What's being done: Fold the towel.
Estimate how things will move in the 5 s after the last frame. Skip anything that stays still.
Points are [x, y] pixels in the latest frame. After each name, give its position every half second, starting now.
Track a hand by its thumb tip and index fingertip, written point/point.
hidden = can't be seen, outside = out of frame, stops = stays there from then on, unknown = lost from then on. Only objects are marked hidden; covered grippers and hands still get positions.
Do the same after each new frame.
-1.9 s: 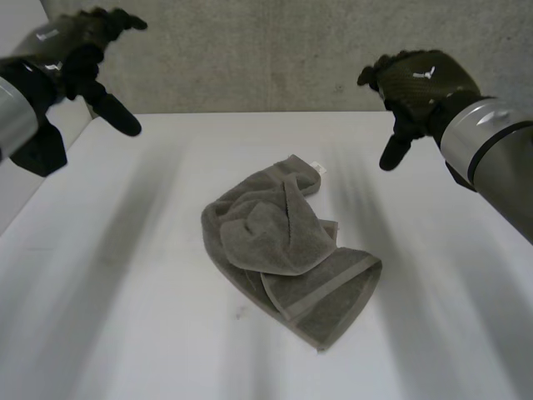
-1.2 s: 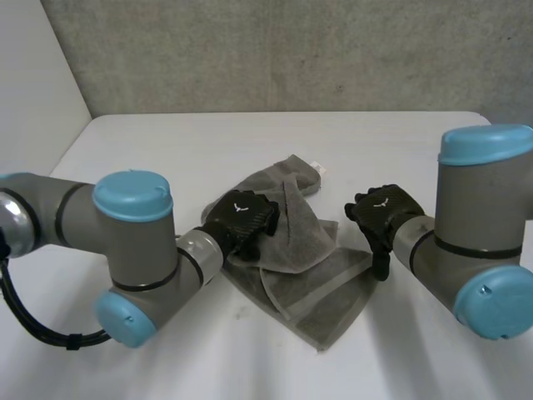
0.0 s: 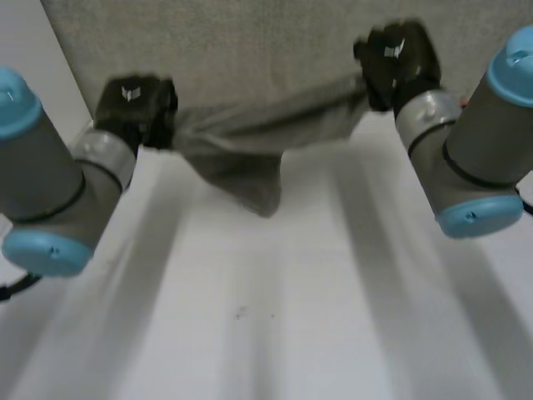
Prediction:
grey towel: [262, 140] [281, 244] [287, 243] [291, 242] [286, 241] [276, 237] [265, 232] [263, 227] [273, 220] [283, 213] [293, 219]
left hand: [163, 145]/[172, 125] [209, 298]/[236, 237] [240, 263]/[280, 217] [262, 248]/[309, 217] [261, 248]/[302, 225] [247, 224]/[279, 205] [233, 201]/[256, 185] [219, 185]/[237, 171] [205, 180]/[223, 166] [191, 175]/[210, 162] [190, 195]/[211, 176]
right hand: [376, 105]/[364, 75] [375, 227]/[356, 202] [401, 262]/[373, 217] [416, 285]/[381, 228] [402, 282]/[371, 229] [372, 265]/[350, 223] [341, 248]/[328, 217] [325, 245]/[316, 215] [331, 265]/[316, 221] [337, 285]/[317, 226] [347, 286]/[323, 229]

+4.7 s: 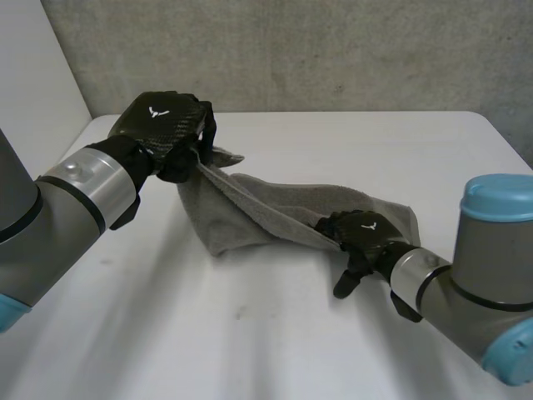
grey towel: [287, 210] [296, 226] [305, 242] [311, 252] [305, 242] [299, 233] [287, 171] [280, 192] [266, 204] [246, 209] [246, 213]
left hand: [186, 173]/[204, 160] [193, 210]/[216, 186] [201, 247]/[228, 212] [204, 269]/[235, 228] [192, 232]/[216, 202] [180, 194]/[198, 177] [161, 162]/[176, 143] [143, 203]/[159, 181] [129, 191]/[146, 166] [122, 171]/[139, 144] [122, 178]/[139, 152]
right hand: [340, 293]/[317, 228] [351, 281]/[327, 229] [363, 268]/[337, 230] [373, 253]/[347, 226] [377, 227]/[356, 205] [381, 200]/[365, 183] [370, 168]/[353, 151] [373, 234]/[354, 190] [381, 256]/[364, 206] [380, 264]/[366, 234] [376, 264]/[362, 232]

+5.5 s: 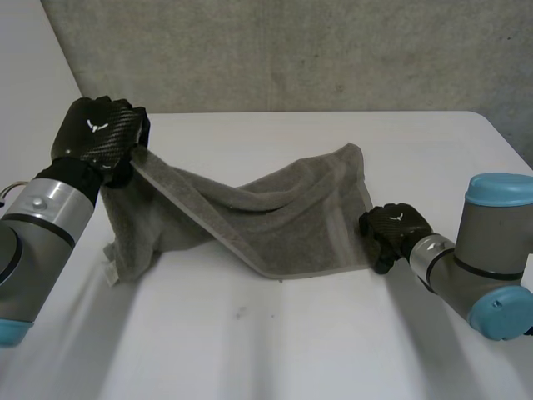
grey towel: [246, 214] [243, 214] [241, 213] [250, 219] [294, 247] [310, 272] [297, 263] [290, 258] stops
left hand: [122, 181]/[140, 154] [122, 183]/[140, 156] [122, 185]/[139, 159] [123, 201]/[140, 176] [129, 261]/[146, 240] [132, 256]/[150, 236] [136, 219]/[152, 201] [138, 199]/[154, 181] [139, 203]/[154, 185] stops
right hand: [380, 270]/[364, 233] [378, 252]/[363, 220] [376, 233]/[361, 206] [407, 237]/[386, 212] [507, 275]/[464, 243] [481, 275]/[433, 231] [406, 328]/[368, 272] [351, 352]/[323, 298] [337, 340]/[316, 298] [345, 344]/[324, 296] [358, 355]/[333, 304]

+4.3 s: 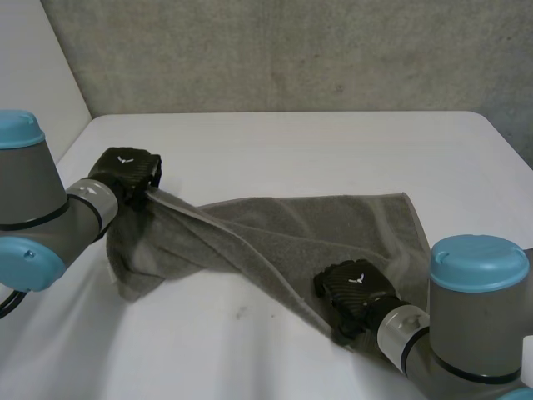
grey towel: [290, 258] [290, 258] [290, 258] [290, 258] [288, 255] [281, 244] [288, 252] stops
right hand: [340, 339]/[320, 293] [353, 351]/[330, 301] [365, 362]/[339, 309] [378, 374]/[349, 317] [393, 363]/[365, 309] [419, 327]/[395, 280] [415, 341]/[388, 298] [415, 344]/[387, 298] [419, 341]/[392, 293] [434, 308]/[411, 270] [422, 341]/[396, 290]

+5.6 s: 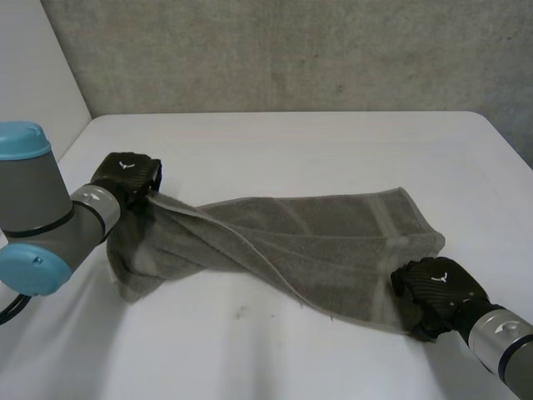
grey towel: [288, 252] [276, 242] [263, 222] [246, 160] [277, 173] [281, 100] [281, 193] [268, 229] [257, 219] [257, 219] [273, 221]
left hand: [139, 209]/[155, 192] [138, 208]/[154, 190] [128, 190]/[145, 169] [82, 104]/[107, 72] [129, 111]/[146, 95] [127, 112]/[142, 88] [116, 221]/[136, 200] [130, 222]/[146, 201] [145, 220]/[162, 170] [137, 189]/[159, 122] [145, 231]/[170, 161]
right hand: [421, 335]/[399, 292] [432, 304]/[410, 266] [452, 255]/[432, 223] [510, 133]/[495, 108] [463, 110]/[448, 92] [436, 114]/[418, 93] [465, 204]/[441, 186] [430, 215]/[408, 194] [403, 198]/[378, 153] [415, 208]/[389, 148] [430, 234]/[413, 205]

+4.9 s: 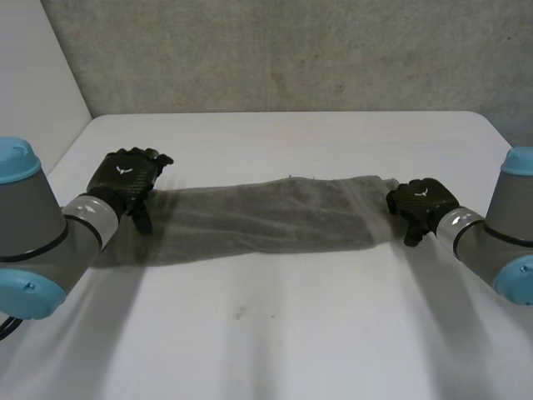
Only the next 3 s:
grey towel: [257, 219] [341, 228] [303, 231] [289, 233] [290, 234] [290, 236] [275, 235]
left hand: [146, 231]/[171, 161] [141, 231]/[165, 159] [141, 230]/[166, 157] [205, 213]/[232, 138] [213, 247]/[240, 176] [208, 263]/[236, 194] [191, 248]/[217, 176]
right hand: [411, 242]/[392, 211] [508, 200]/[494, 180] [299, 238]/[271, 212] [334, 253]/[308, 195] [373, 258]/[355, 211] [380, 273]/[365, 236] [350, 237]/[336, 207]

